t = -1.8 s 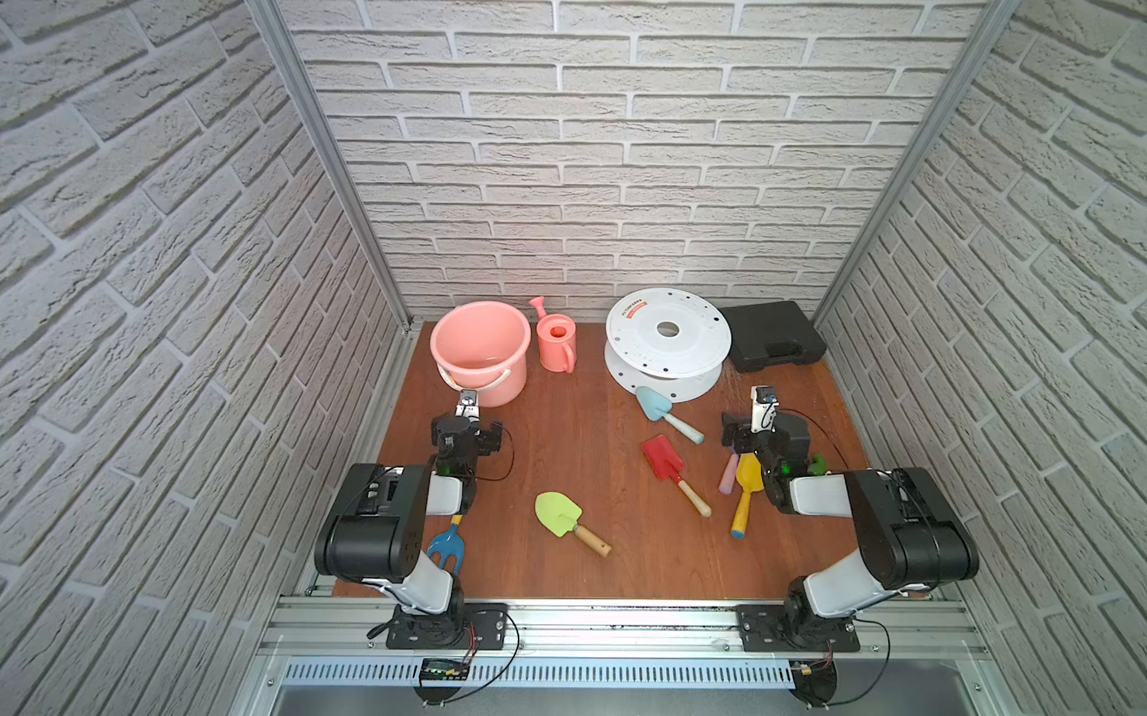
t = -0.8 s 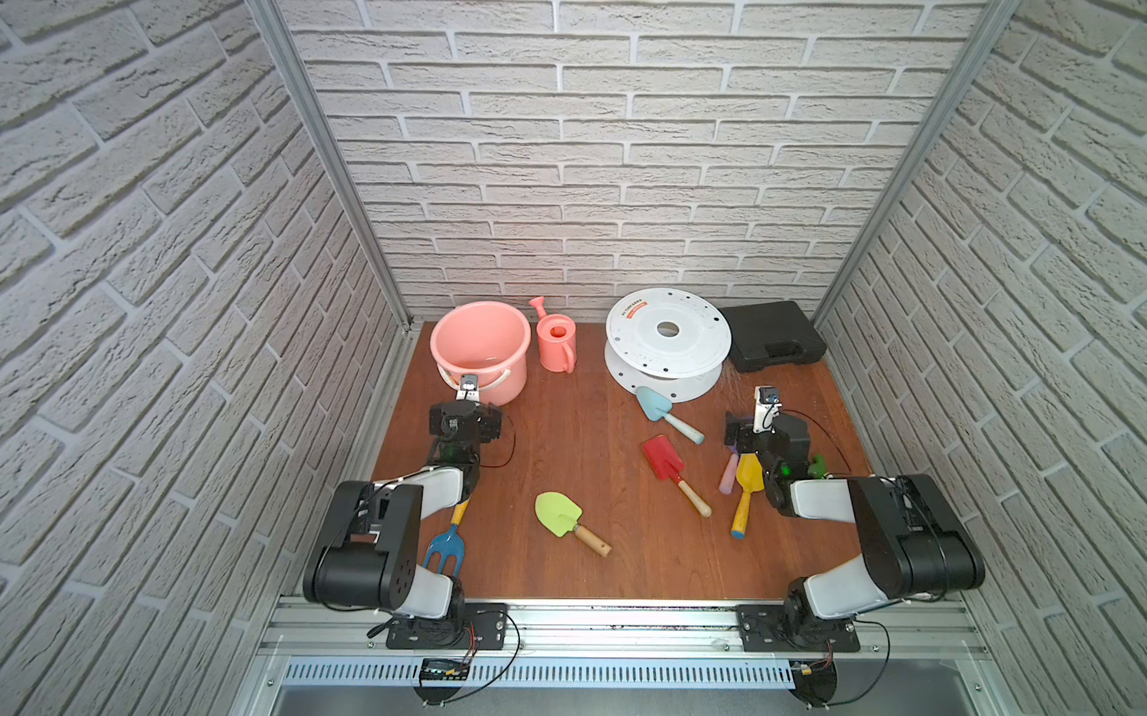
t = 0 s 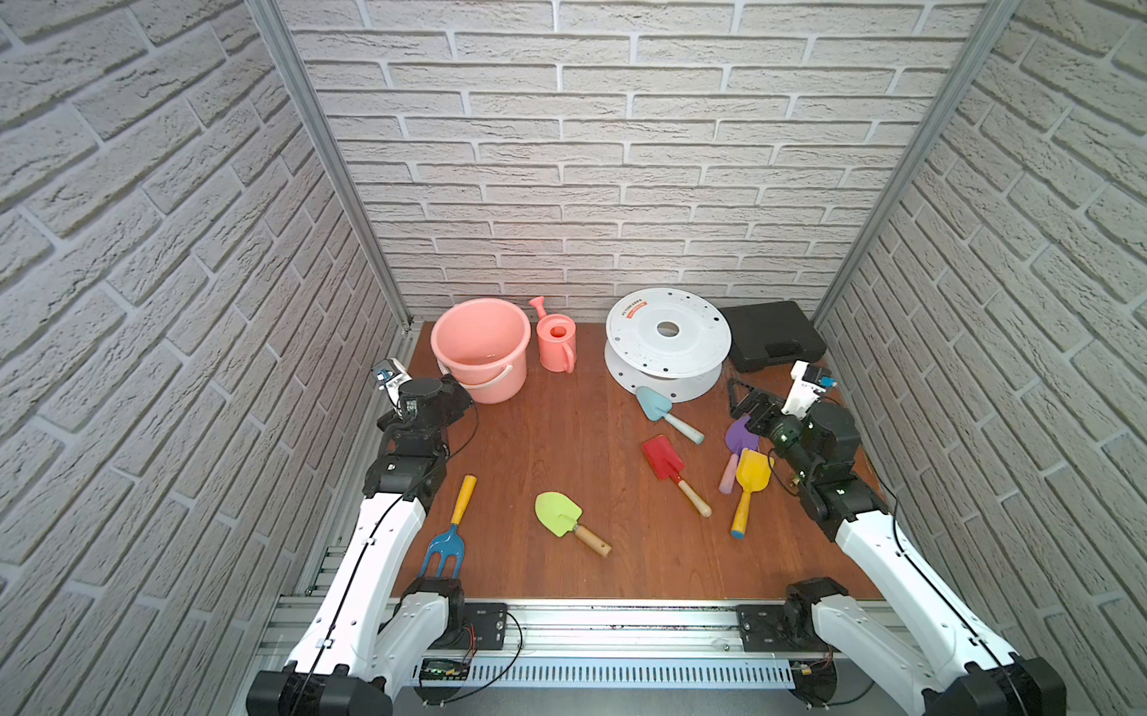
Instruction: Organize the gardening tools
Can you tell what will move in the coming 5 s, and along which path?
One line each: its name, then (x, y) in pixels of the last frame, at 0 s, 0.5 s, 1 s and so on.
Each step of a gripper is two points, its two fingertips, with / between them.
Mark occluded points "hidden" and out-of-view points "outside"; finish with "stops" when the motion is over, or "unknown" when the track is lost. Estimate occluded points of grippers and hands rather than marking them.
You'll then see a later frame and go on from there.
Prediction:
pink watering can: (556, 338) (556, 338) (556, 338) (555, 337) (569, 337) (586, 356) (592, 371) stops
robot's left gripper: (408, 410)/(446, 378) (445, 404)/(482, 376) (548, 364)/(582, 358) (558, 348)/(578, 345) (570, 356)/(576, 355) (584, 383)/(590, 382) (590, 403)/(596, 402) (576, 399)/(604, 397) (532, 331)/(562, 329) (518, 334)/(543, 335) (523, 341)/(530, 342)
robot's right gripper: (729, 380)/(759, 393) (649, 415)/(686, 409) (661, 417)/(702, 412) (675, 414)/(718, 411) (674, 417)/(717, 414) (674, 417)/(717, 414) (674, 417)/(717, 414) (673, 417)/(715, 415) (671, 419)/(713, 416) (656, 429)/(695, 422) (641, 437)/(677, 427)

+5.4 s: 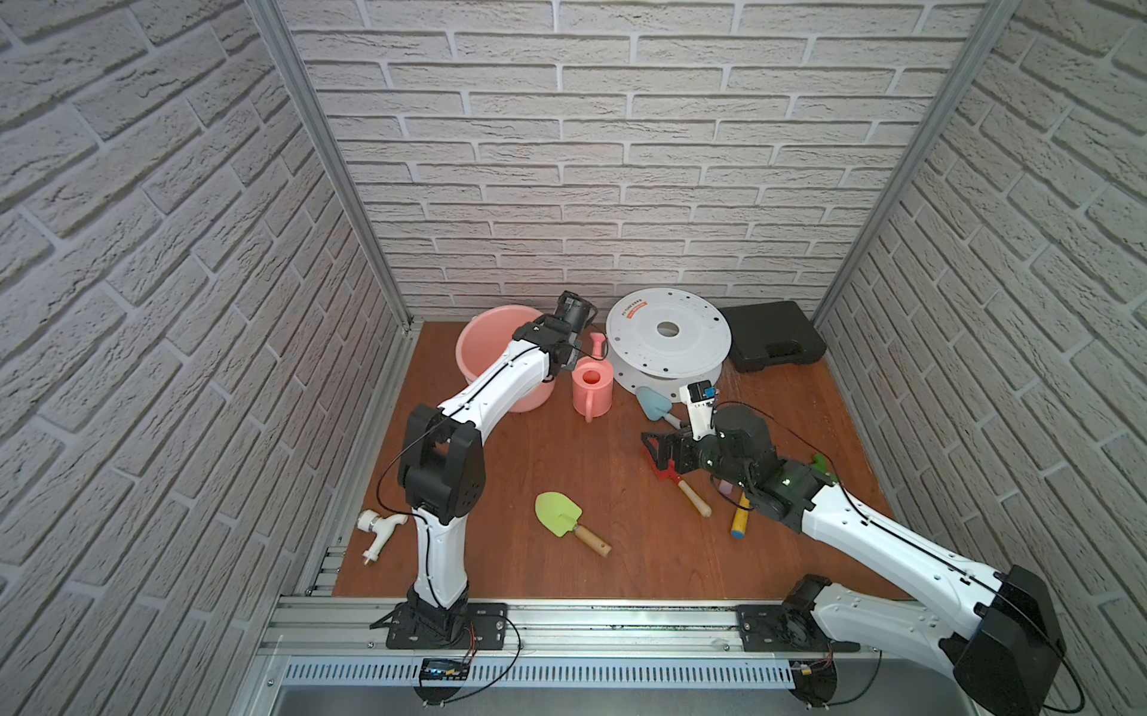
green trowel with wooden handle: (570, 521) (570, 521) (570, 521) (570, 521) (570, 521) (570, 521) (569, 521) (576, 504) (597, 469) (610, 454) (592, 425)
robot's left gripper: (550, 347)/(556, 348) (554, 362)/(560, 363) (560, 366)/(572, 369) (543, 359)/(586, 367) (526, 421)/(572, 422) (497, 445)/(542, 437) (488, 452)/(532, 440) (494, 452)/(533, 441) (552, 437)/(570, 432) (588, 434)/(589, 434) (584, 403)/(584, 403)
robot's right gripper: (643, 435)/(679, 426) (644, 434)/(680, 425) (644, 434)/(681, 425) (642, 433)/(679, 424) (606, 474)/(639, 450) (596, 531)/(613, 508) (595, 556)/(604, 541) (600, 538)/(606, 528) (626, 501)/(634, 492) (629, 494)/(638, 486) (626, 496)/(652, 472)

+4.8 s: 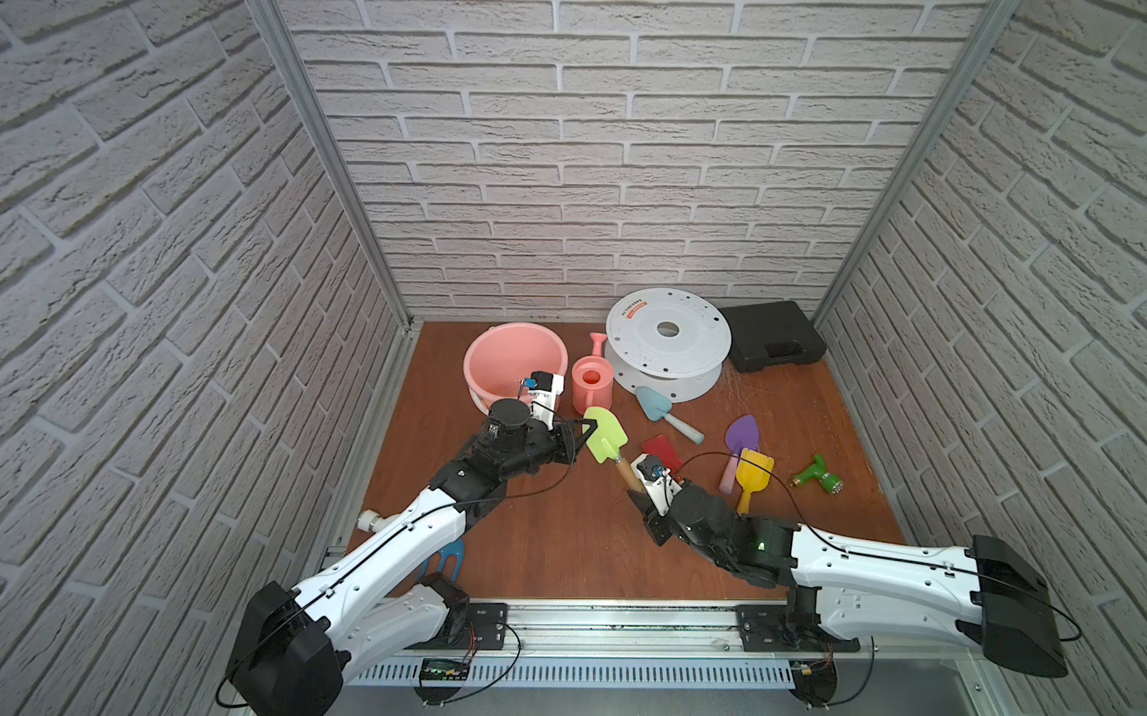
green trowel with wooden handle: (613, 449) (561, 388) (502, 338) (515, 352) (529, 362) (520, 375) hidden (520, 376) stops
red shovel with wooden handle: (674, 473) (674, 473) (674, 473) (674, 473) (674, 473) (674, 473) (674, 473) (674, 473) (674, 473) (674, 473) (656, 452)
robot's left gripper: (594, 425)/(594, 425) (547, 366)/(547, 366) (493, 317)/(493, 317) (511, 329)/(511, 329) (530, 342)/(530, 342) (515, 334)/(536, 340) (528, 312)/(566, 322) (582, 375)/(625, 384) (579, 403)/(621, 410) (583, 402)/(625, 408) (601, 406)/(628, 406)
robot's right gripper: (630, 493)/(642, 481) (632, 495)/(661, 469) (632, 500)/(660, 473) (622, 512)/(654, 476) (621, 510)/(654, 475) (621, 509)/(654, 475) (630, 500)/(667, 470) (657, 484)/(695, 469) (678, 495)/(702, 490) (680, 501)/(689, 499) (659, 489)/(667, 485)

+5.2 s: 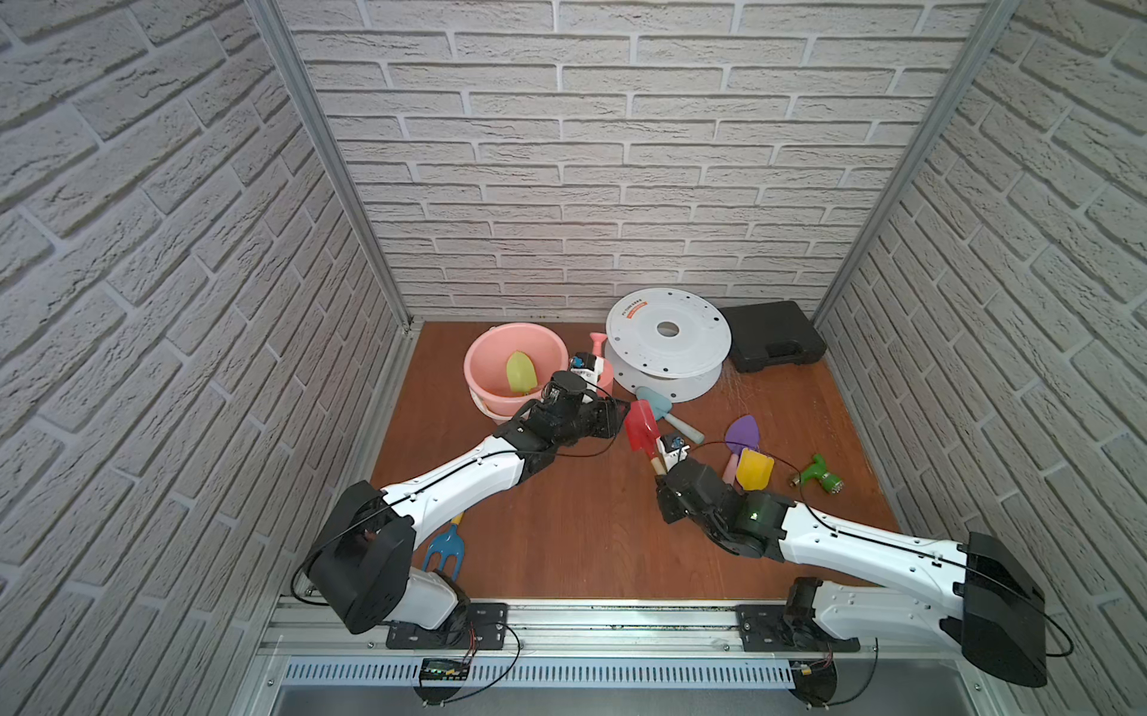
red shovel with wooden handle: (649, 444) (652, 440) (633, 418) (594, 385) (524, 337) (520, 348) (530, 367) stops
robot's left gripper: (612, 408)/(630, 407) (632, 416)/(635, 416) (633, 412)/(633, 412) (579, 342)/(580, 342) (490, 301)/(491, 301) (508, 327)/(509, 327) (509, 333)/(522, 336) (523, 311)/(561, 321) (562, 380)/(605, 387) (571, 398)/(615, 409) (569, 398)/(613, 408)
robot's right gripper: (657, 478)/(665, 475) (659, 475)/(667, 471) (647, 475)/(681, 462) (641, 482)/(681, 462) (634, 492)/(672, 469) (630, 496)/(668, 472) (629, 495)/(668, 471) (638, 484)/(680, 465) (660, 459)/(704, 450) (657, 428)/(697, 425) (651, 441)/(680, 437)

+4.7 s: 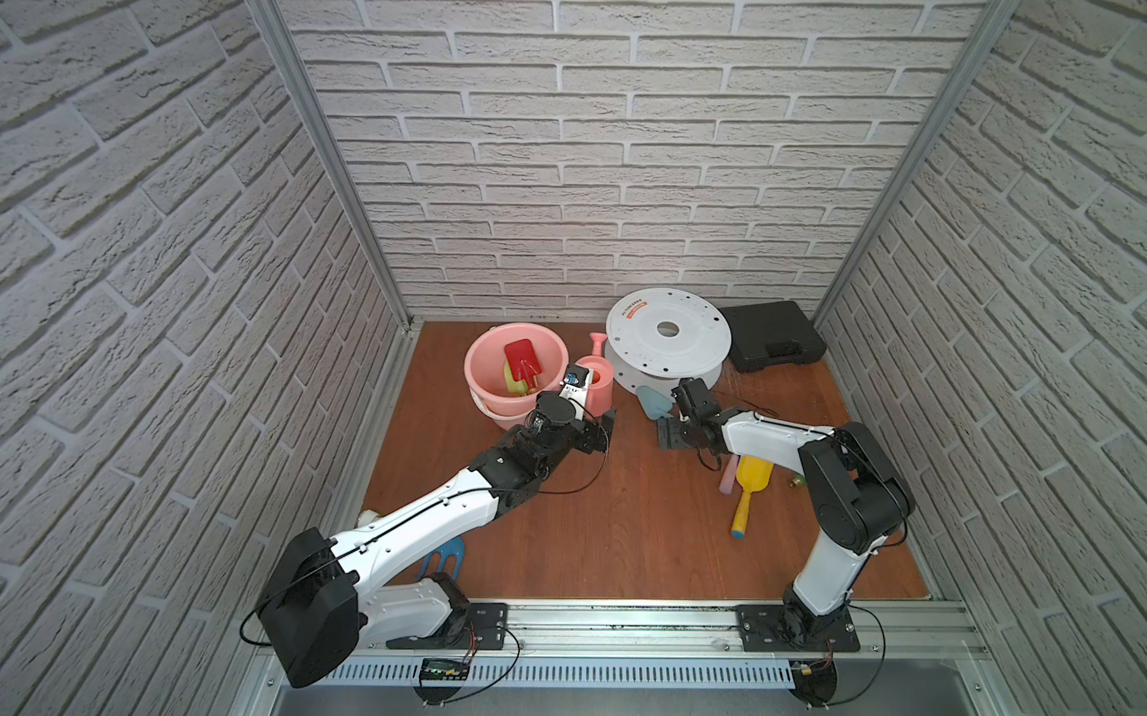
light blue trowel: (667, 413) (658, 415) (651, 419) (641, 418) (634, 413) (636, 412) (597, 356) (525, 334) (512, 345) (518, 364) (520, 369)
robot's left gripper: (571, 398)/(615, 409) (563, 397)/(607, 404) (551, 399)/(596, 403) (578, 402)/(614, 407) (608, 402)/(623, 403) (618, 394)/(619, 394) (580, 335)/(580, 335) (507, 306)/(508, 306) (500, 326)/(500, 326) (502, 331)/(523, 341) (527, 308)/(563, 324)
robot's right gripper: (661, 433)/(700, 431) (650, 444)/(670, 440) (655, 450)/(666, 448) (652, 458)/(663, 452) (645, 457)/(655, 450) (644, 457)/(656, 449) (621, 476)/(659, 448) (621, 478)/(658, 449) (618, 481)/(655, 453) (615, 482)/(652, 454) (622, 473)/(661, 449)

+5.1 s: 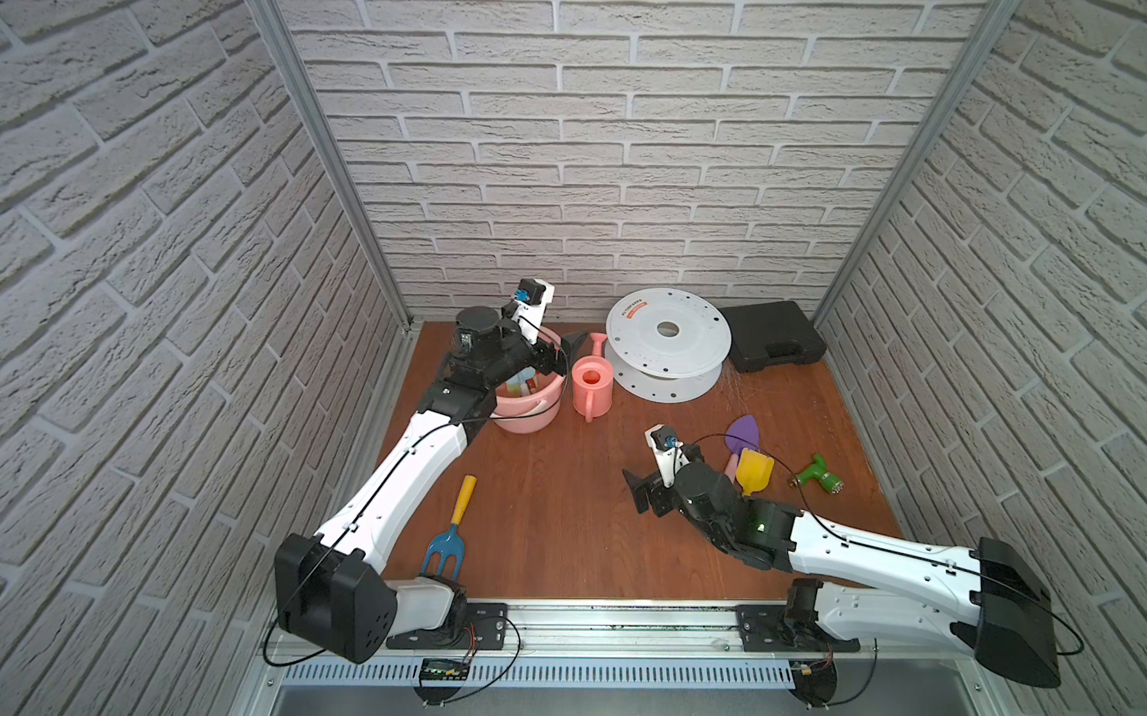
yellow shovel: (749, 490) (749, 490) (749, 490) (746, 487) (742, 465) (702, 435) (630, 422) (620, 426) (614, 422) (591, 396) (536, 337)
robot's left gripper: (546, 314)/(584, 331) (559, 398)/(604, 408) (578, 423)/(622, 432) (579, 434)/(621, 442) (581, 432)/(622, 439) (595, 427)/(629, 434) (596, 418)/(619, 422) (590, 411)/(605, 413) (594, 404)/(595, 404) (574, 379)/(576, 379) (516, 308)/(518, 308)
robot's right gripper: (624, 471)/(665, 448) (657, 460)/(704, 450) (726, 490)/(760, 495) (730, 520)/(747, 525) (739, 507)/(750, 511) (689, 474)/(700, 472) (638, 466)/(648, 460) (630, 472)/(640, 465) (625, 472)/(640, 463) (624, 471)/(664, 446) (621, 481)/(658, 454)

